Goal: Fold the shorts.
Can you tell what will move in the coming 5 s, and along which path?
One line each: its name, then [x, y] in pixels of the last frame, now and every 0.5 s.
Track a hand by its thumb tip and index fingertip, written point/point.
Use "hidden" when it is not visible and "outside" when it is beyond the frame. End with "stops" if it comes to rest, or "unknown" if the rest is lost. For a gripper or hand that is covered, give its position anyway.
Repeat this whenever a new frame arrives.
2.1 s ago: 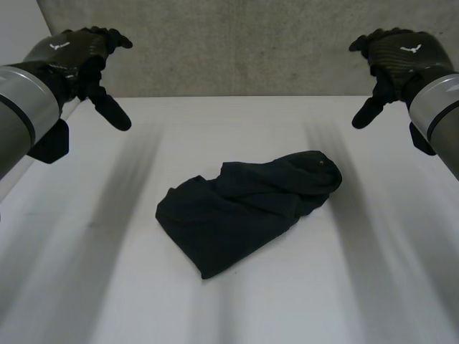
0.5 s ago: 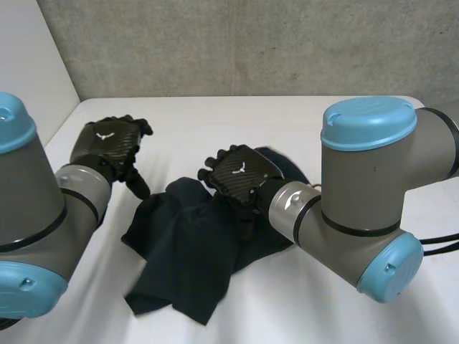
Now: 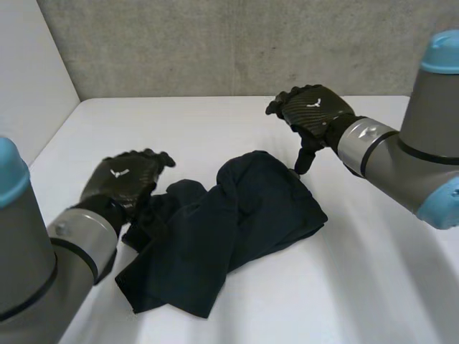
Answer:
dark shorts: [224, 229] [224, 229] [235, 207] [233, 215] [232, 206] [210, 164] [224, 205] [217, 189] [217, 189] [220, 187] [223, 186]
left robot hand: [159, 235]/[173, 164] [200, 251]/[207, 208] [187, 209]/[189, 178] [181, 226]/[196, 181] [173, 216]/[189, 166] [140, 110]/[155, 67] [169, 138]/[176, 109] [168, 134]/[173, 72] [136, 252]/[150, 195] [132, 246]/[146, 197] [129, 240]/[142, 199]
right robot hand: [299, 171]/[268, 112] [272, 161]/[240, 138] [277, 158]/[259, 143] [274, 184]/[241, 150] [278, 160]/[254, 139] [343, 70]/[320, 42] [306, 116]/[291, 91] [293, 148]/[274, 94] [311, 247]/[288, 207] [315, 235]/[292, 202] [320, 223]/[297, 196]

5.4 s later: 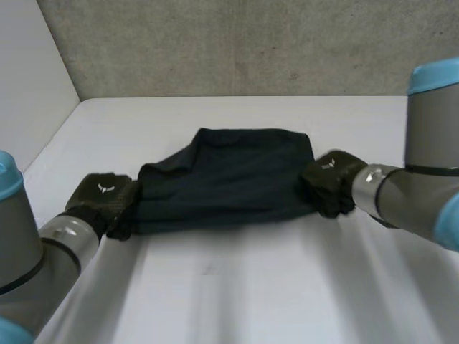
dark shorts: [226, 185] [222, 144] [218, 102] [221, 131] [224, 204] [225, 242] [225, 241] [224, 241] [225, 239] [227, 235] [229, 231]
left robot hand: [125, 235]/[139, 201] [125, 183]/[137, 151] [125, 130]/[135, 101] [139, 168]/[148, 141] [130, 273]/[149, 227] [134, 272]/[159, 214] [149, 199]/[165, 150] [137, 208]/[151, 156] [134, 227]/[149, 175] [138, 252]/[154, 200] [142, 277]/[160, 226]
right robot hand: [323, 214]/[301, 192] [320, 172]/[300, 146] [316, 131]/[299, 99] [305, 168]/[289, 139] [326, 254]/[297, 226] [347, 294]/[312, 265] [341, 291]/[307, 262] [336, 286]/[305, 256] [334, 280]/[304, 249] [333, 272]/[304, 241] [332, 265]/[303, 233]

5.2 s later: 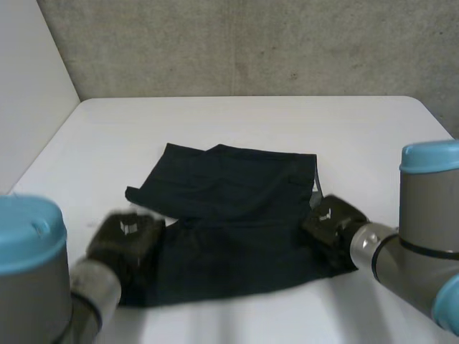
dark shorts: [229, 230] [225, 190] [226, 185] [234, 187] [258, 193] [277, 198] [283, 199] [278, 199] [271, 199] [253, 204] [253, 204]
left robot hand: [143, 287]/[162, 236] [164, 170]/[172, 132] [168, 174]/[178, 126] [158, 208]/[166, 159] [156, 198]/[164, 136] [168, 168]/[176, 100] [183, 177]/[193, 111] [187, 193]/[198, 128] [185, 193]/[196, 128] [190, 177]/[194, 113] [231, 163]/[247, 98]
right robot hand: [331, 262]/[303, 229] [302, 174]/[284, 141] [309, 187]/[292, 144] [326, 204]/[314, 170] [297, 200]/[271, 162] [283, 173]/[257, 122] [345, 197]/[324, 150] [357, 208]/[335, 170] [310, 181]/[288, 147] [242, 222]/[191, 183] [296, 169]/[275, 113]

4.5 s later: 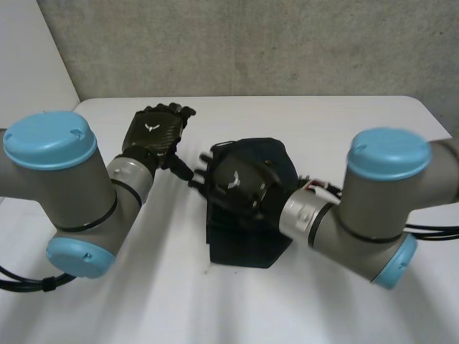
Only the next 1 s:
left robot hand: [190, 177]/[194, 113] [231, 163]/[247, 98] [217, 215]/[225, 171]
right robot hand: [242, 222]/[191, 183] [296, 169]/[275, 113] [282, 206]/[266, 164]

